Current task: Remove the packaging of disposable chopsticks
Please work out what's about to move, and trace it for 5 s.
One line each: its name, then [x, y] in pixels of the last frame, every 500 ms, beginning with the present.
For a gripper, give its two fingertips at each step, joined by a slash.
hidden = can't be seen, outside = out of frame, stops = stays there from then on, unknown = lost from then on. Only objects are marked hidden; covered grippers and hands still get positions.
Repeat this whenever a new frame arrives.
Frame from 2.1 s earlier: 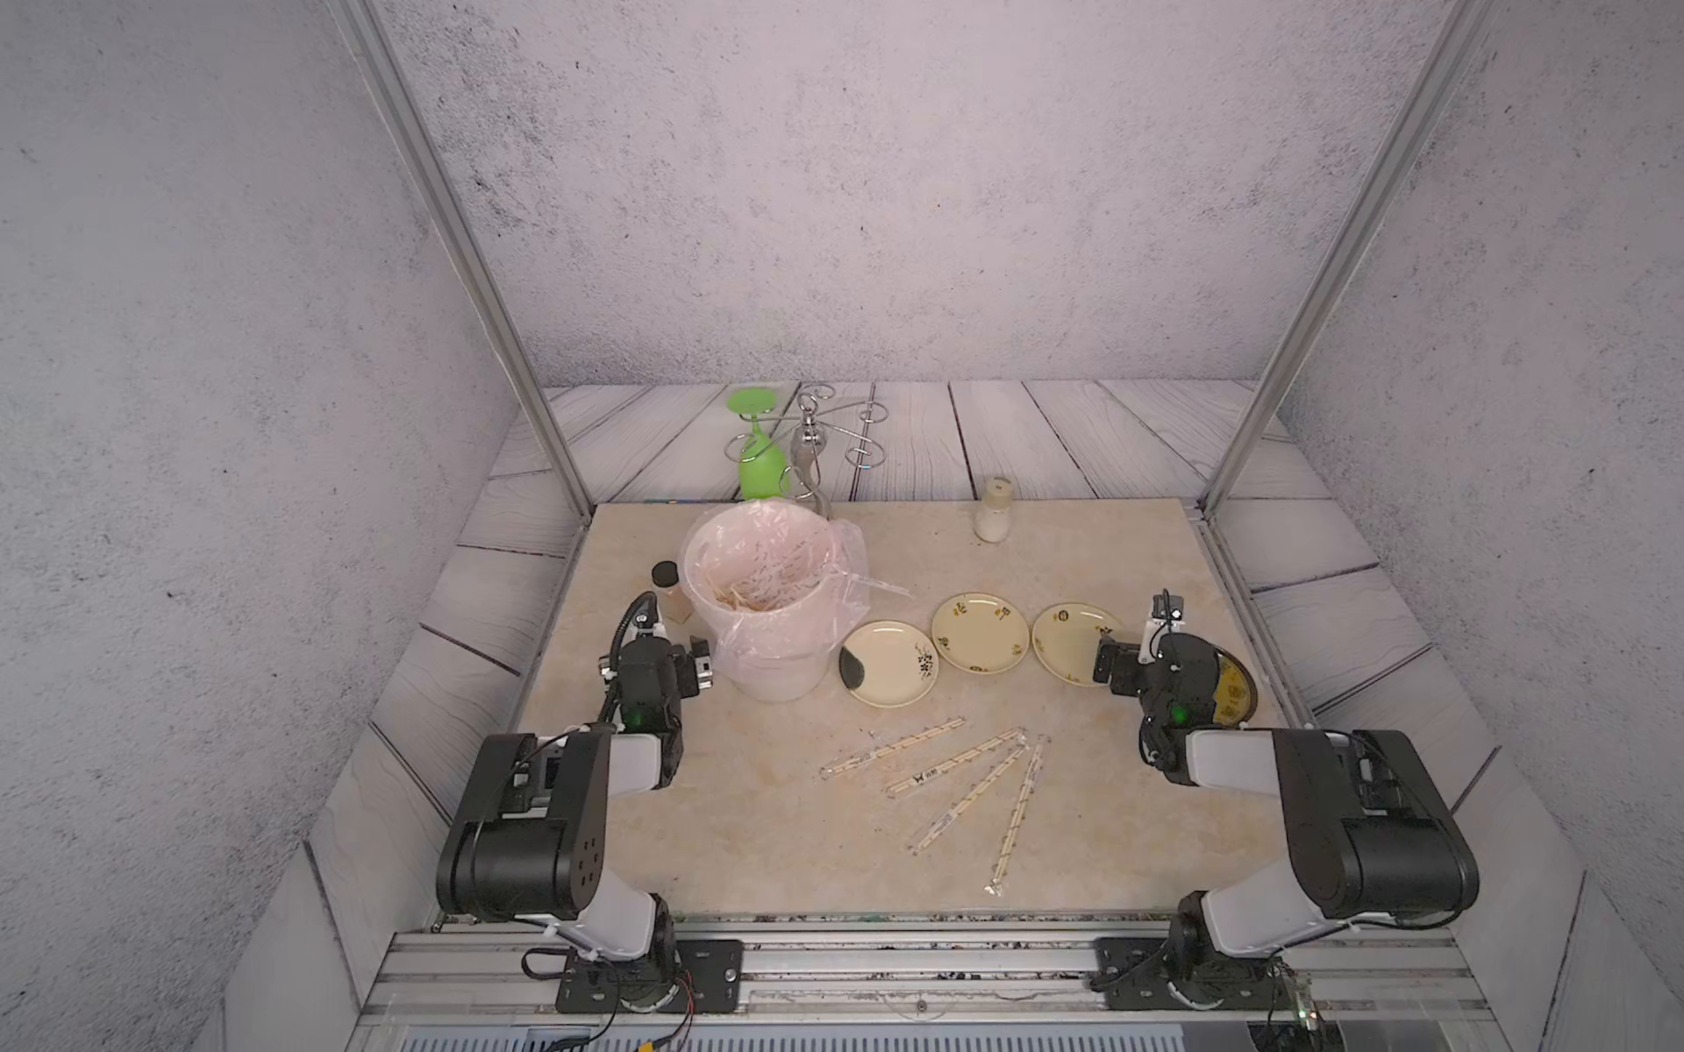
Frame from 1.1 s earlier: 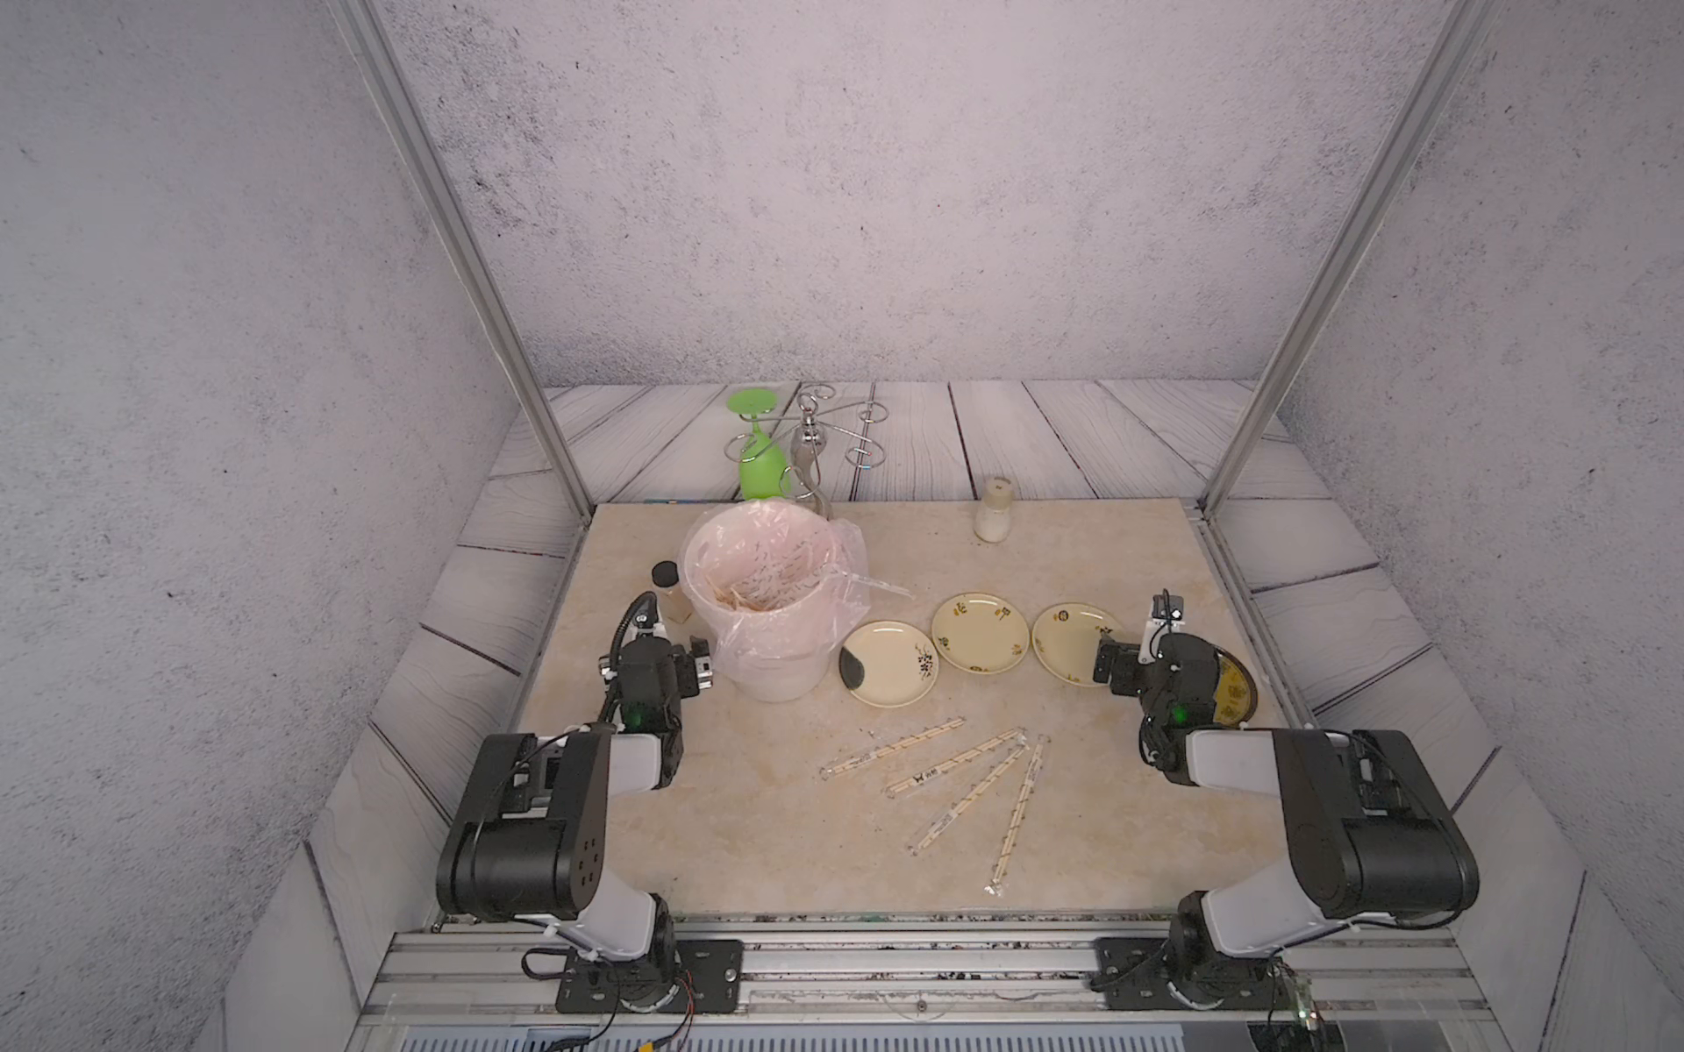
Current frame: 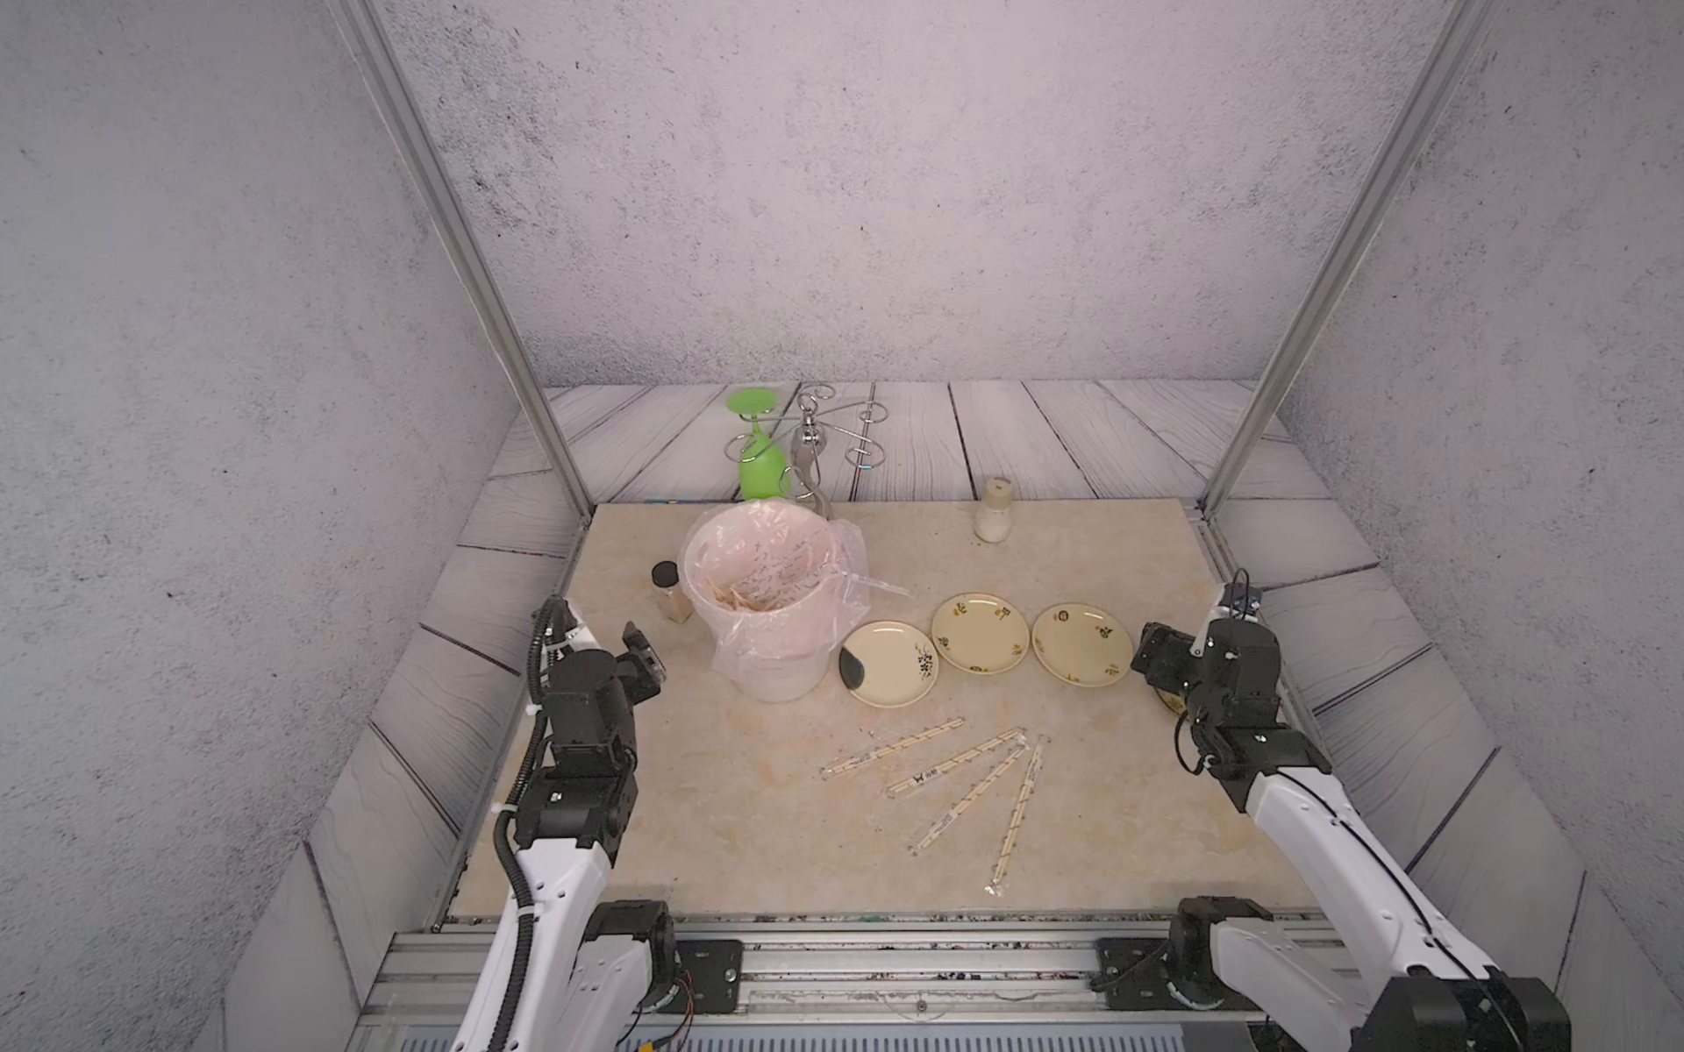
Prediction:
robot's left gripper: [574, 653]/[631, 627] [586, 637]/[643, 617] [595, 597]/[654, 590] [702, 599]/[755, 617] [833, 620]/[876, 663] [934, 732]/[963, 786] [978, 803]/[1007, 847] [992, 827]/[1017, 857] [1012, 825]/[1036, 853] [1002, 827]/[1017, 845] [997, 832]/[1006, 843]
robot's right gripper: [1149, 628]/[1209, 651] [1119, 641]/[1171, 661] [1104, 683]/[1150, 701] [1093, 697]/[1137, 712] [1082, 664]/[1131, 673] [1092, 666]/[1149, 676] [1129, 678]/[1195, 692] [1150, 682]/[1221, 699] [1162, 679]/[1240, 699] stops

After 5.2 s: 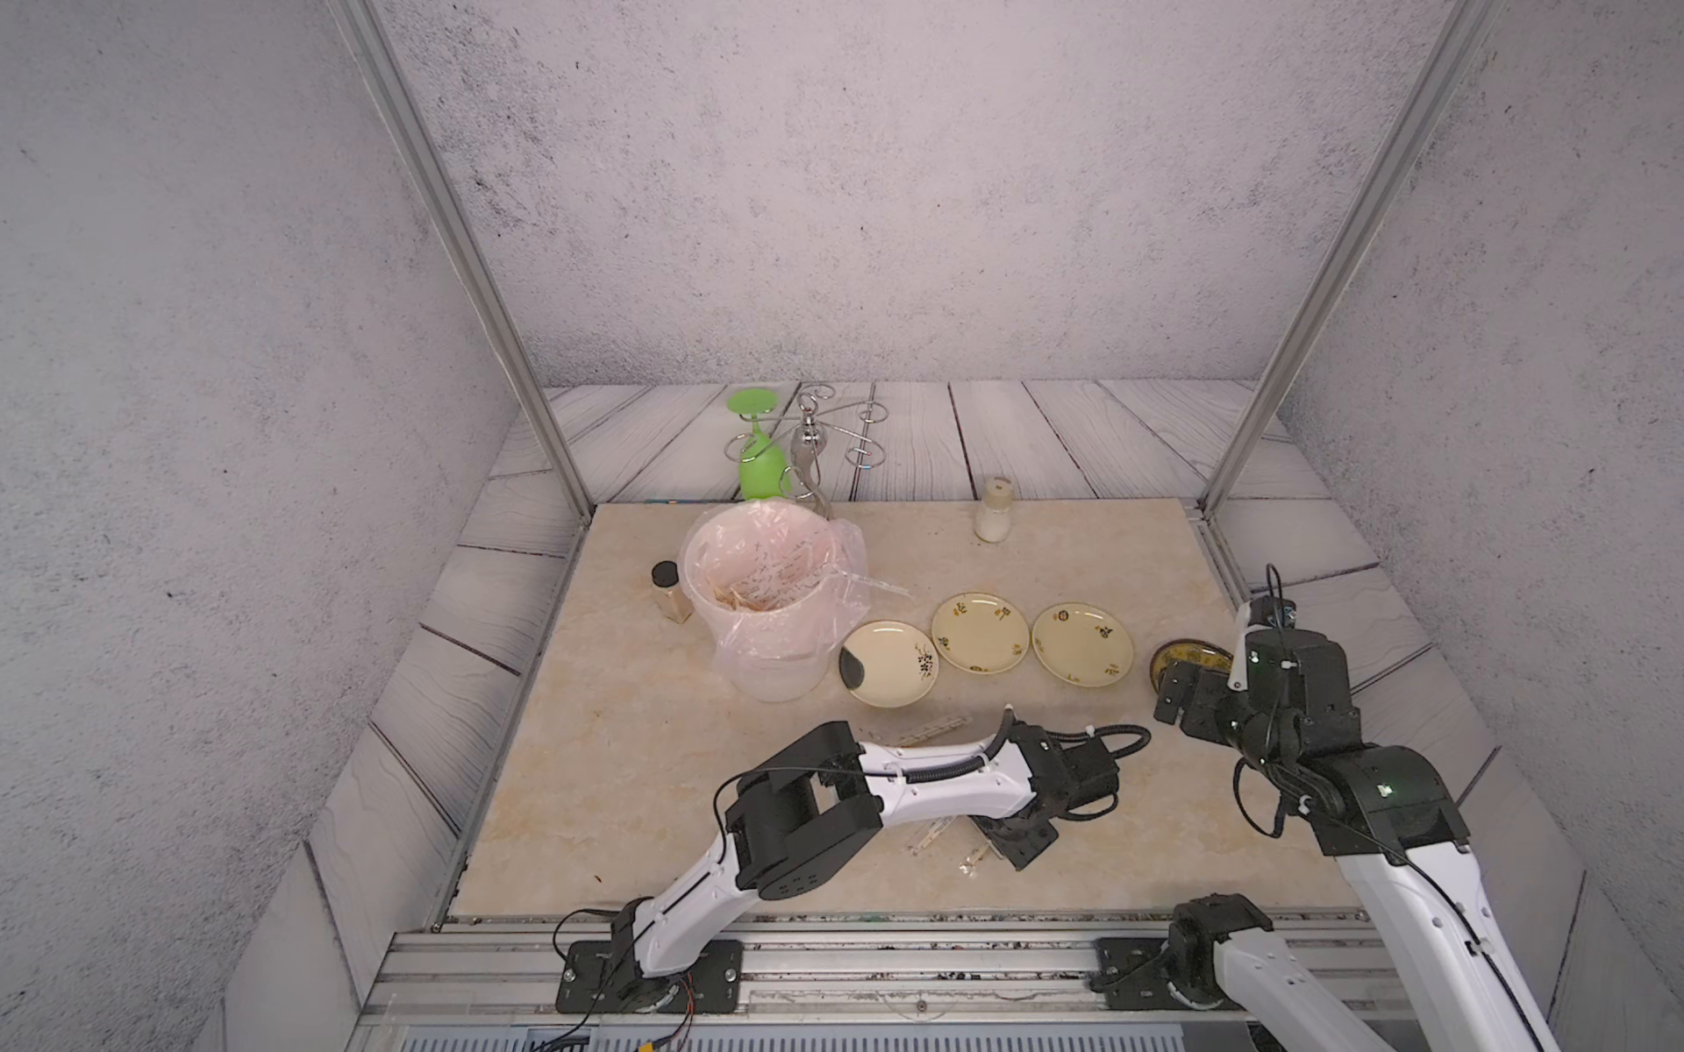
pair of wooden chopsticks: [1013, 810] [1011, 808] [1010, 793] [997, 740] [971, 702] [938, 715] [923, 733] [916, 731] [910, 723] [918, 688] [936, 634]
clear plastic chopstick wrapper: [1013, 810] [1011, 808] [1010, 793] [997, 740] [971, 702] [938, 715] [923, 733] [916, 731] [910, 723] [919, 690] [938, 639]
robot's left gripper: [996, 832]/[1003, 841] [997, 832]/[1000, 837] [995, 823]/[998, 827] [981, 758]/[984, 763] [912, 697]/[915, 702] [869, 695]/[869, 699] [871, 704]/[870, 708] [885, 700]/[883, 704] [879, 693]/[877, 697] [867, 609]/[877, 661] [842, 587]/[881, 624]
robot's right gripper: [1166, 674]/[1250, 696] [1167, 671]/[1250, 693] [1164, 654]/[1245, 675] [1138, 597]/[1195, 606] [1078, 570]/[1118, 577] [1021, 666]/[1044, 662] [980, 749]/[999, 724] [955, 772]/[968, 751] [951, 772]/[954, 766] [959, 744]/[961, 742] [980, 699]/[981, 696]

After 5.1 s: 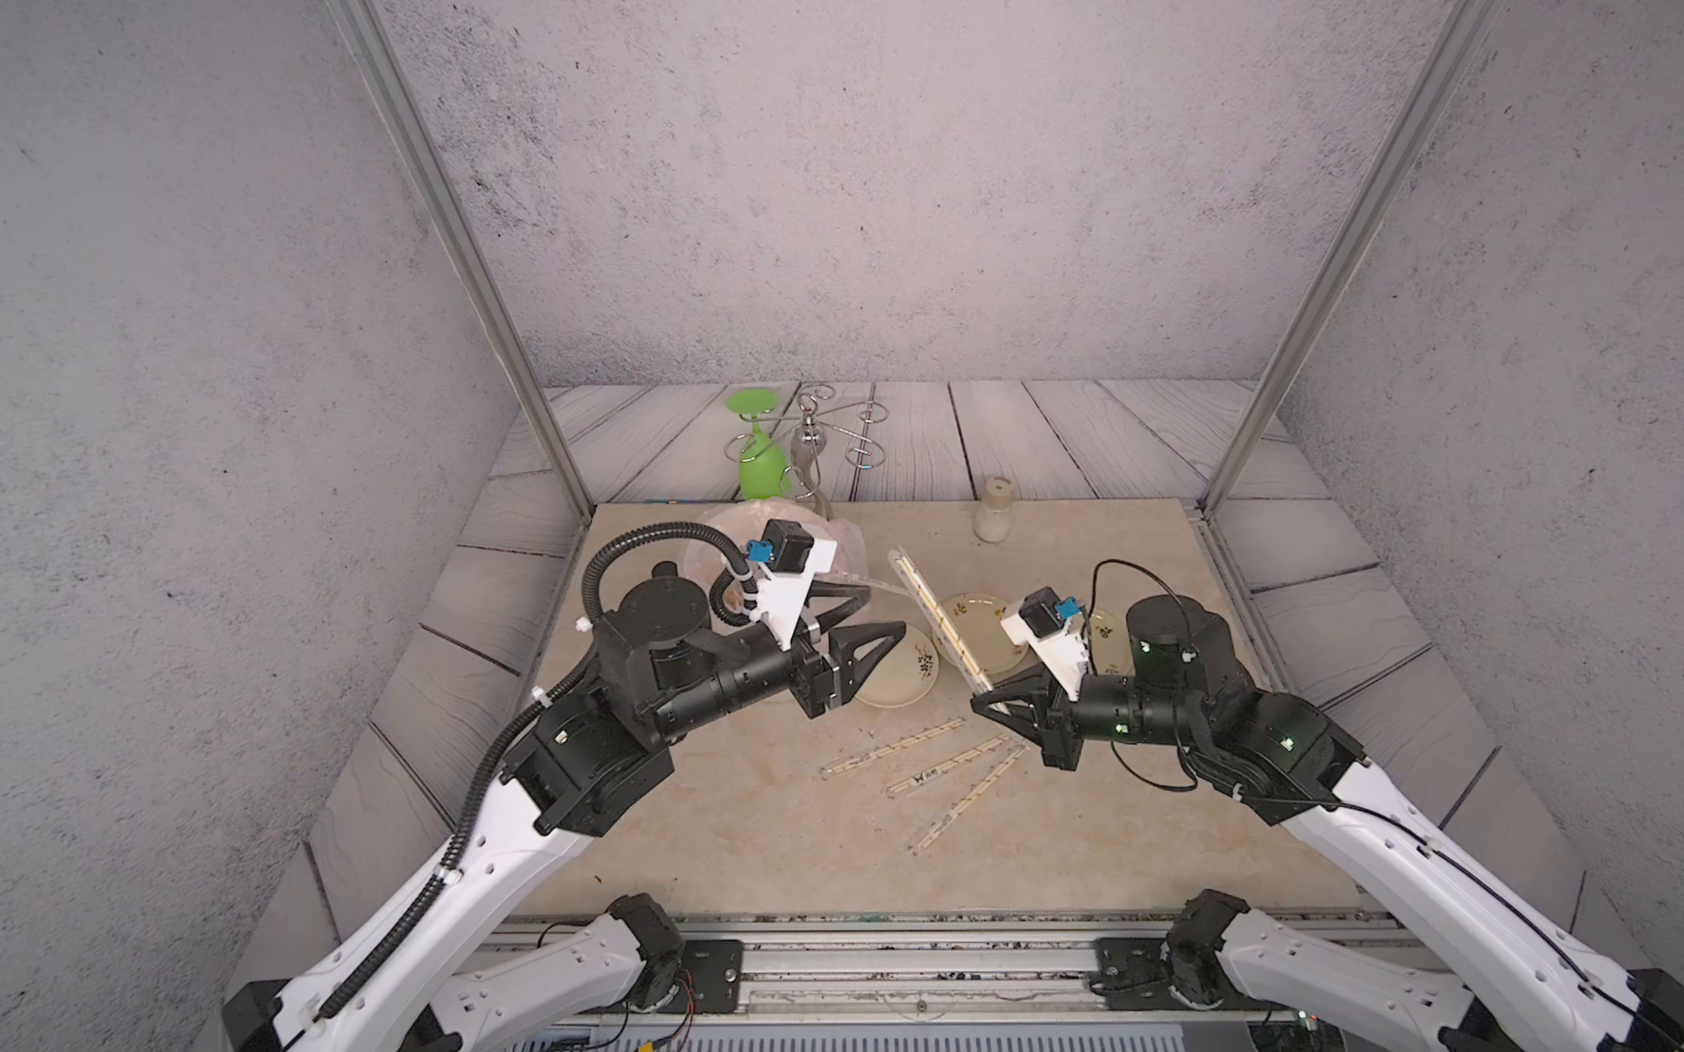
pair of wooden chopsticks: [939, 623] [939, 647] [942, 655] [937, 655] [930, 658] [924, 660] [924, 660] [921, 660] [913, 649] [904, 635] [895, 621]
clear plastic chopstick wrapper: [942, 629] [939, 650] [939, 655] [934, 657] [929, 659] [924, 660] [924, 660] [921, 660] [916, 651] [909, 640] [902, 629]
robot's left gripper: [870, 593]/[903, 627] [901, 585]/[912, 609] [893, 575]/[900, 592] [885, 580]/[885, 581] [855, 560]/[879, 584] [873, 571]/[880, 579] [868, 572]/[878, 585] [875, 579]/[878, 582] [873, 580]/[874, 581] [853, 555]/[855, 556] [846, 529]/[848, 529]
robot's right gripper: [973, 703]/[974, 701] [966, 729]/[966, 726] [965, 737]/[965, 733] [965, 736]/[965, 732] [957, 733]/[956, 731] [956, 738]/[956, 735] [955, 742]/[955, 739] [955, 744]/[955, 741] [956, 746]/[955, 743] [942, 725]/[942, 724] [910, 682]/[911, 682]

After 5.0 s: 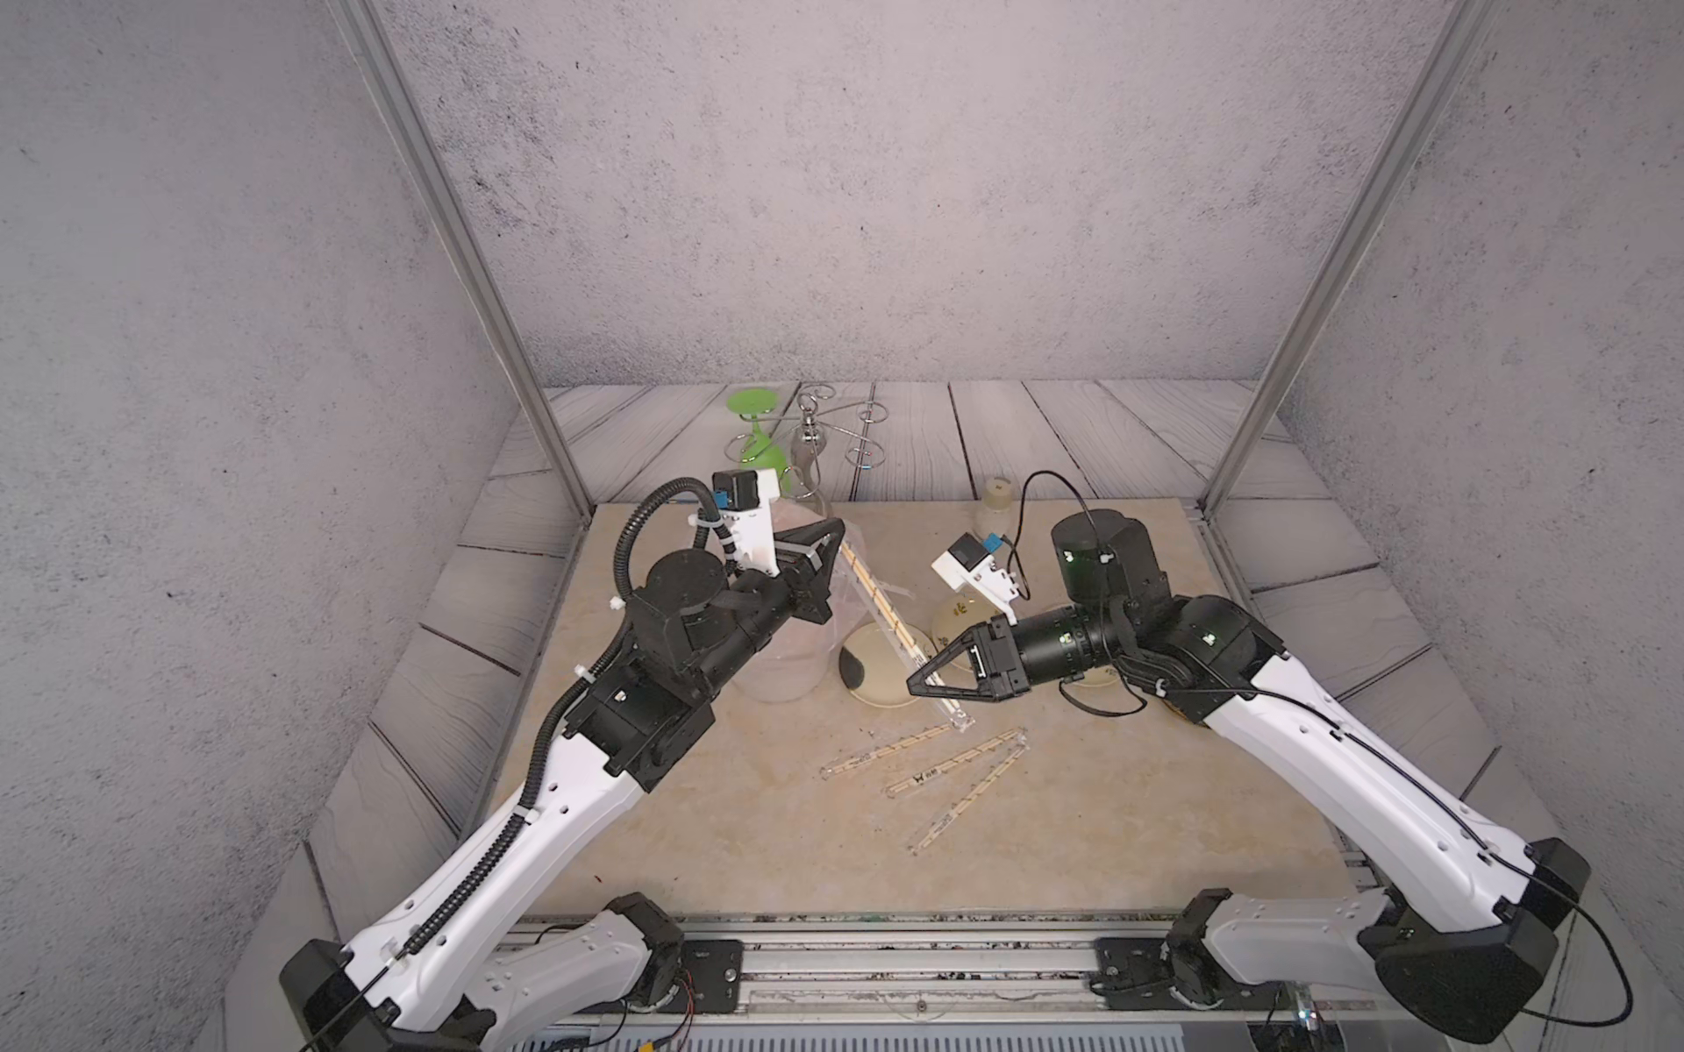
pair of wooden chopsticks: [895, 621] [898, 588] [900, 556] [908, 530] [920, 535] [930, 544] [939, 544] [947, 544] [934, 555] [939, 531] [926, 560]
clear plastic chopstick wrapper: [902, 629] [905, 616] [908, 603] [917, 588] [935, 566] [956, 562] [968, 564] [965, 563] [950, 579] [910, 597] [918, 600]
robot's left gripper: [846, 529]/[848, 529] [910, 581]/[911, 581] [894, 597]/[895, 597] [863, 611]/[864, 611] [823, 603]/[850, 618] [798, 559]/[837, 587] [930, 582]/[958, 600] [922, 559]/[956, 585] [962, 572]/[964, 574] [927, 615]/[928, 615] [947, 607]/[948, 608]
robot's right gripper: [910, 682]/[911, 682] [889, 621]/[890, 622] [899, 610]/[900, 610] [920, 595]/[921, 595] [927, 597]/[929, 596] [946, 643]/[946, 640] [948, 634]/[948, 632] [954, 633]/[955, 631] [948, 641]/[949, 639] [943, 621]/[944, 619] [939, 652]/[938, 649]

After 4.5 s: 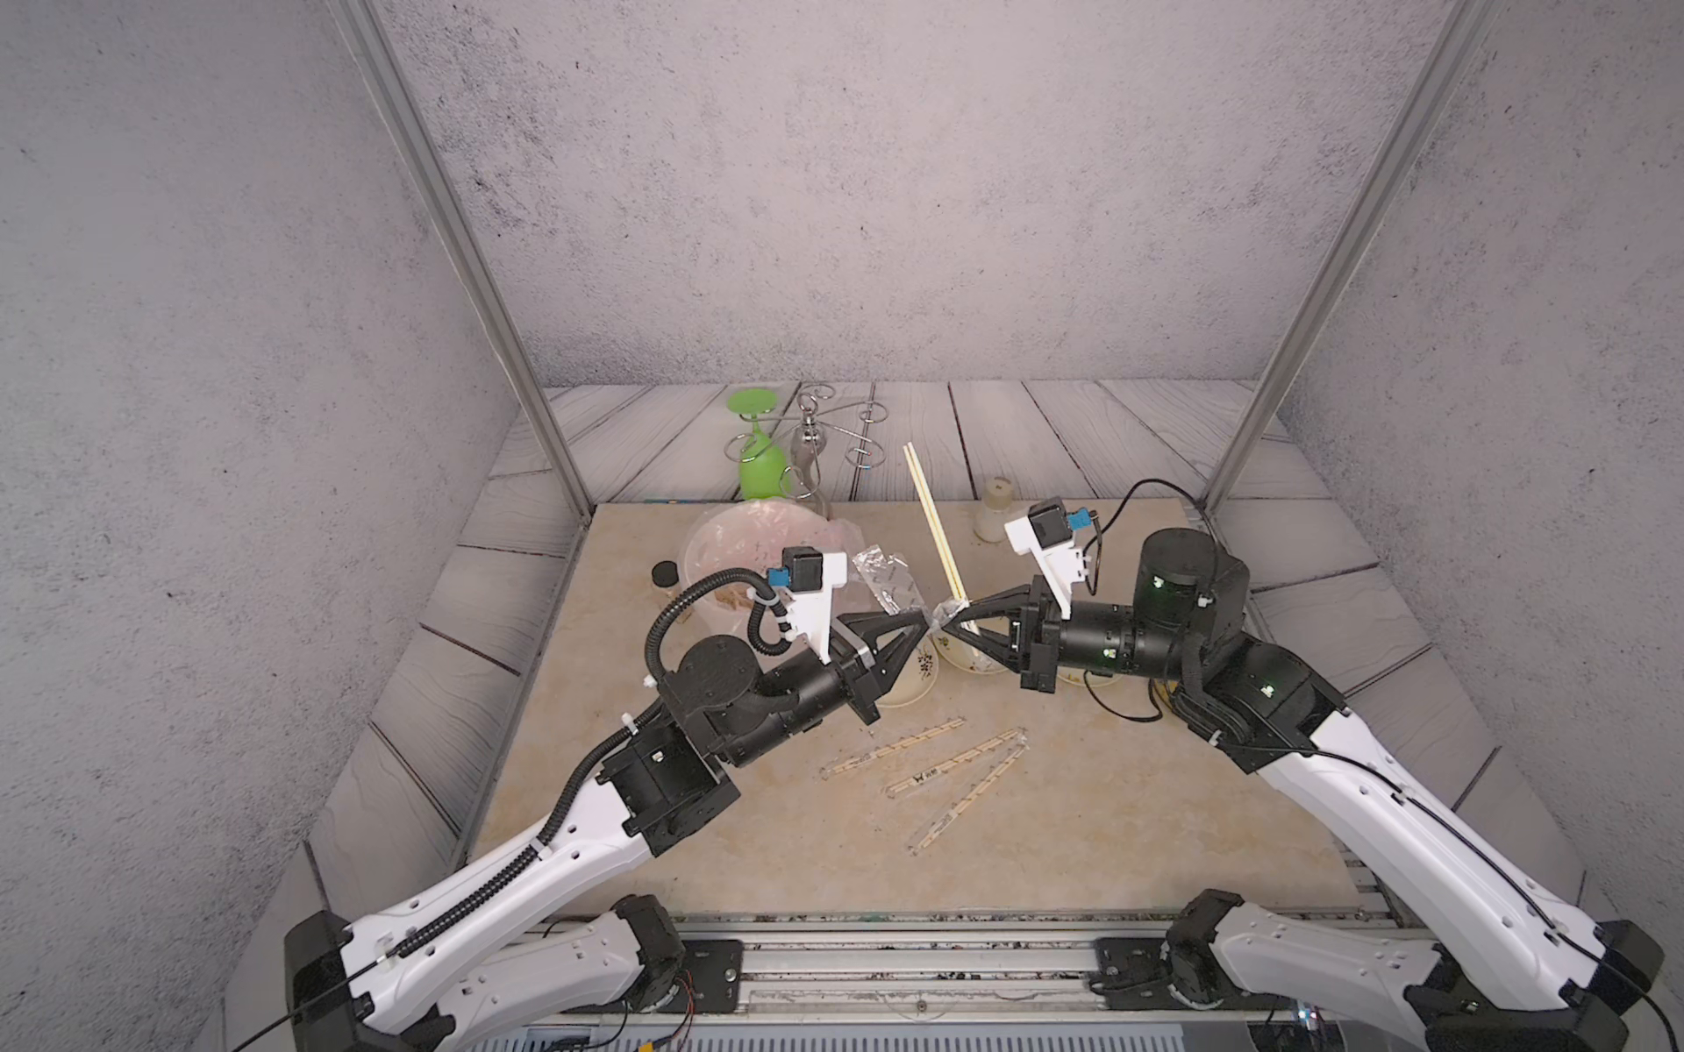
pair of wooden chopsticks: [939, 531] [926, 560] [936, 565] [929, 587] [921, 599] [917, 596] [913, 594] [897, 594] [876, 599] [870, 609] [788, 618]
clear plastic chopstick wrapper: [910, 597] [918, 600] [911, 637] [935, 687] [949, 710] [948, 700] [947, 692] [940, 692] [926, 687] [915, 695] [902, 693]
robot's left gripper: [927, 615]/[928, 615] [947, 607]/[948, 608] [803, 588]/[829, 601] [851, 553]/[882, 567] [918, 570]/[935, 585] [898, 583]/[915, 607] [932, 597]/[933, 599] [925, 593]/[926, 595] [889, 590]/[891, 591] [892, 602]/[894, 603] [808, 601]/[811, 602]
robot's right gripper: [943, 621]/[944, 619] [939, 652]/[938, 649] [951, 644]/[952, 641] [944, 681]/[944, 678] [946, 686]/[945, 683] [940, 679]/[940, 676] [934, 685]/[933, 683] [930, 688]/[928, 682] [955, 654]/[964, 597] [905, 703]/[905, 656] [900, 680]/[900, 678]

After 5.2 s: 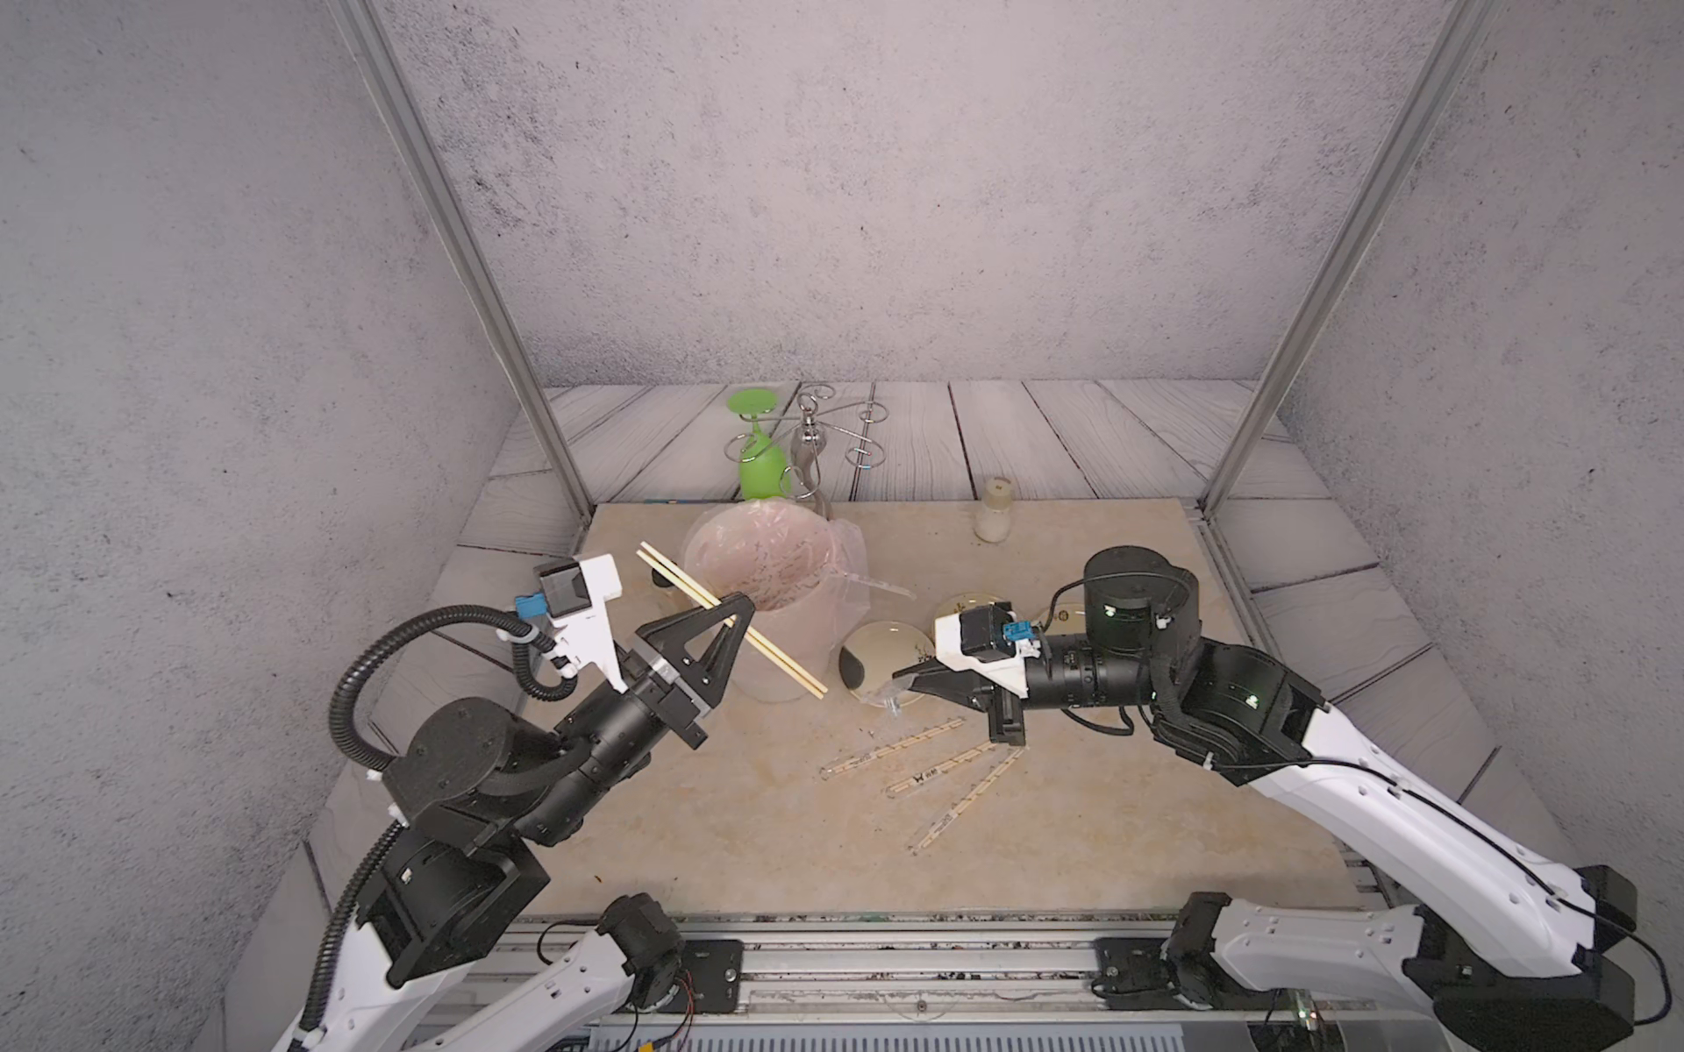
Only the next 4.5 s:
pair of wooden chopsticks: [734, 621] [693, 641] [653, 661] [647, 665] [647, 663] [672, 657] [711, 644] [839, 636] [877, 632] [874, 631]
clear plastic chopstick wrapper: [897, 689] [840, 621] [782, 553] [767, 559] [766, 571] [766, 571] [766, 571] hidden hidden hidden
robot's left gripper: [750, 598]/[752, 599] [638, 625]/[641, 626] [660, 642]/[664, 643] [661, 643]/[665, 644] [662, 643]/[666, 644] [683, 637]/[687, 637] [721, 626]/[725, 627] [879, 624]/[882, 626] [899, 614]/[902, 617] [868, 597]/[888, 613]
robot's right gripper: [895, 681]/[895, 679] [817, 565]/[817, 563] [763, 506]/[763, 505] [750, 537]/[770, 512] [788, 548]/[812, 524] [821, 554]/[854, 522] [864, 553]/[895, 523] [878, 661]/[884, 624] [874, 662]/[875, 652] [866, 670]/[866, 668]

